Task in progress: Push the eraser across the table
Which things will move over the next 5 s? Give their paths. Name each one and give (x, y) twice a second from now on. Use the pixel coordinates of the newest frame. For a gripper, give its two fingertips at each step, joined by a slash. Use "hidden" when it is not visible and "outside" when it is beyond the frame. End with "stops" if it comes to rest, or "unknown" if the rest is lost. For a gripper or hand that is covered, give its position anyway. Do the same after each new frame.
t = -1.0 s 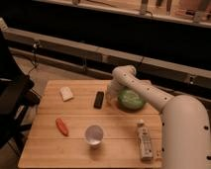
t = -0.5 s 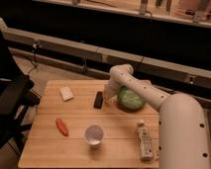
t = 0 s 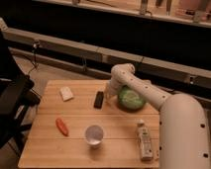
black eraser: (99, 100) (98, 100) (98, 100) (97, 100) (96, 100) (96, 100) (96, 100) (95, 100) (95, 100) stops
robot's right gripper: (106, 100)/(105, 99) (104, 100)/(103, 99) (102, 99)/(101, 99) (101, 99)/(101, 99) (101, 99)/(100, 98) (101, 99)/(100, 98) (100, 99)/(100, 98) (100, 99)/(99, 98) (99, 99)/(98, 98) stops

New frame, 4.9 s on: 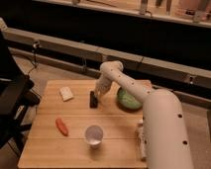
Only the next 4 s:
black eraser: (94, 100) (93, 100) (92, 100) (91, 100) (90, 100) (88, 100) (86, 101) (84, 101) (82, 101)
robot's right gripper: (98, 99)/(97, 98) (97, 99)/(96, 98) (97, 99)/(96, 98) (96, 99)/(95, 98) (94, 99)/(93, 99) (93, 100)/(92, 99) (91, 100)/(90, 99) (89, 100)/(88, 99) (87, 100)/(86, 99)

